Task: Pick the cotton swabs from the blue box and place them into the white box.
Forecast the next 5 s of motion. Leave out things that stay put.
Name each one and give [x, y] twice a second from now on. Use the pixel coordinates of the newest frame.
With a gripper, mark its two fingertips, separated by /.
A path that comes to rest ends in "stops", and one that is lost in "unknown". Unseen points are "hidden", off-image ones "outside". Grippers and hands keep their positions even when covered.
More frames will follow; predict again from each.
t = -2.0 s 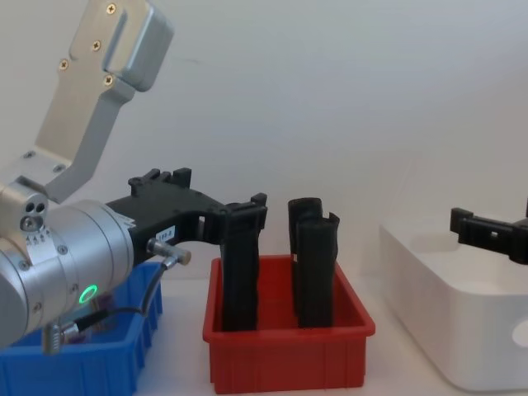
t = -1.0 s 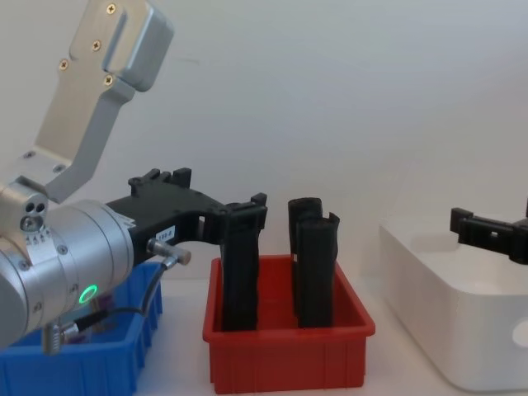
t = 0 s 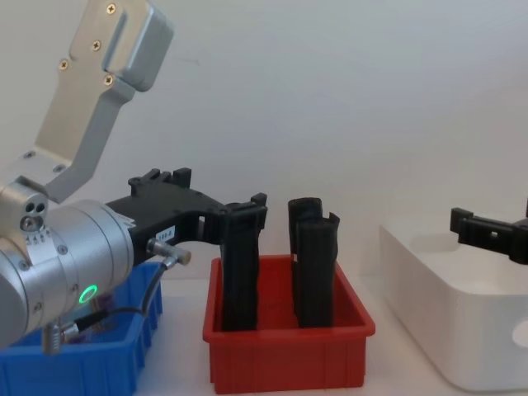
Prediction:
cotton swab jar with light blue lid: [68, 323] [68, 323] [68, 323] [68, 323] [68, 323] [68, 322] [68, 322] [68, 321] [80, 303] [117, 256] [170, 219]
left gripper: [184, 178]/[261, 206] [181, 182]/[257, 210] [157, 205]/[232, 228] [96, 241]/[169, 254] [52, 272]/[123, 281] [42, 288]/[107, 296] [47, 291]/[101, 299] [53, 294]/[96, 302] [68, 274]/[104, 282] [108, 223]/[141, 231] [169, 185]/[195, 192]

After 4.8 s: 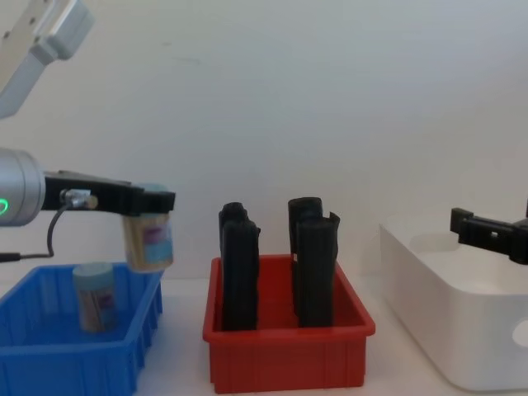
cotton swab jar with light blue lid: [147, 228] [205, 207] [239, 199] [262, 193] [268, 192] [269, 192] [269, 192] [268, 191] [267, 191] [269, 186] [272, 181]
left gripper: [143, 194]/[172, 201] [209, 171]/[230, 177] [248, 159]/[265, 165] [274, 152]/[288, 157] [281, 150]/[294, 154] [282, 150]/[295, 154] [282, 150]/[295, 153] [281, 149]/[294, 153] [281, 149]/[293, 153] [278, 148]/[297, 153] [276, 148]/[301, 154]
right gripper: [456, 219]/[526, 207] [456, 219]/[526, 207] [454, 220]/[526, 207] [432, 221]/[506, 205] [381, 223]/[450, 200] [313, 229]/[378, 201] [268, 231]/[326, 202] [256, 226]/[303, 201] [245, 221]/[281, 201] [245, 215]/[279, 197] [248, 209]/[281, 192]

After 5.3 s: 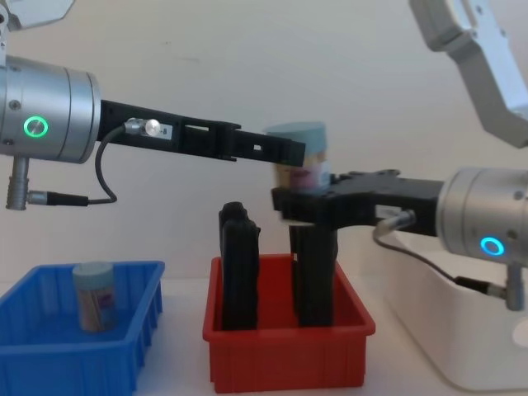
cotton swab jar with light blue lid: [299, 173] [390, 162] [462, 174] [519, 200] [513, 251] [503, 315] [513, 334] stops
left gripper: [276, 148]/[301, 154] [276, 148]/[301, 154] [276, 148]/[301, 154] [276, 148]/[301, 154] [276, 148]/[301, 154] [276, 148]/[301, 154] [276, 148]/[301, 154] [276, 148]/[301, 154] [254, 167]/[294, 174] [219, 171]/[282, 193] [198, 177]/[270, 204]
right gripper: [276, 199]/[312, 185] [364, 185]/[403, 174] [435, 194]/[474, 187] [492, 219]/[526, 213] [486, 234]/[526, 230] [477, 242]/[526, 238] [473, 232]/[526, 229] [476, 216]/[526, 211] [474, 220]/[526, 213] [468, 222]/[526, 212] [459, 221]/[526, 209]

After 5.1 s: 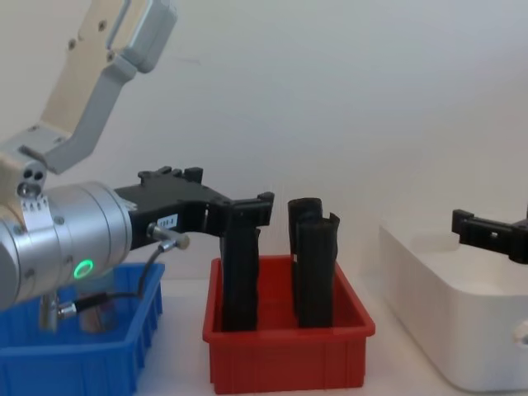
left gripper: [196, 177]/[268, 205] [185, 179]/[262, 207] stops
right gripper: [458, 221]/[526, 209] [456, 220]/[526, 207] [453, 218]/[526, 205] [440, 217]/[512, 201] [406, 214]/[472, 195] [364, 215]/[422, 195] [324, 229]/[377, 207] [307, 245]/[356, 224] [299, 254]/[345, 234] [297, 251]/[335, 235] [302, 239]/[328, 228]

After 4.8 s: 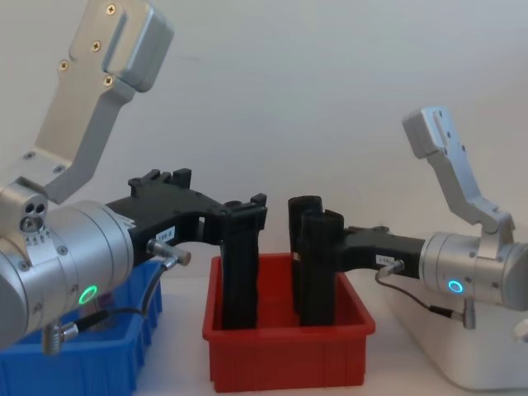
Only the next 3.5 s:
black garbage bag roll: [318, 279] [321, 261] [344, 205] [388, 158] hidden hidden hidden hidden
right gripper: [300, 247]/[326, 235] [304, 224]/[331, 215] [331, 168]/[359, 160] [376, 118]/[406, 112] [415, 109]/[452, 102] [442, 122]/[490, 115] [469, 135]/[526, 128] [466, 138]/[526, 130]

